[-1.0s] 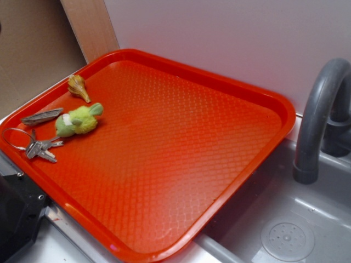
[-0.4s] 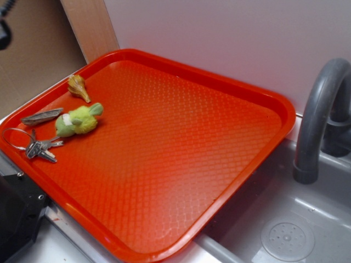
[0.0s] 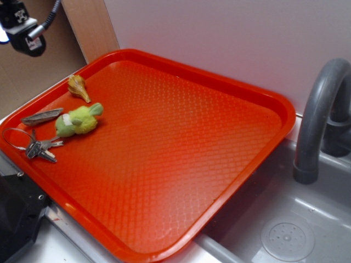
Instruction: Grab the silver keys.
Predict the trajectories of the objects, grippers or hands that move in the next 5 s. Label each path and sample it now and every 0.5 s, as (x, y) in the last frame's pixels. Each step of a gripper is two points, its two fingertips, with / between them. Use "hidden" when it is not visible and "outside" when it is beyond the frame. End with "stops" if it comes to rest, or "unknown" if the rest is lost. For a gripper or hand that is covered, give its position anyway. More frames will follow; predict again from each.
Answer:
silver keys on ring: (35, 147) (35, 147) (35, 147) (35, 147) (35, 147) (35, 147) (35, 147) (35, 147) (36, 144) (38, 118) (47, 40)
robot's right gripper: (4, 39)/(32, 49) outside/(10, 70) outside/(2, 95) outside outside outside (18, 116)/(2, 142) (25, 128)/(17, 143) (23, 130)/(19, 138) (25, 104)/(24, 111) (31, 9)/(40, 13)

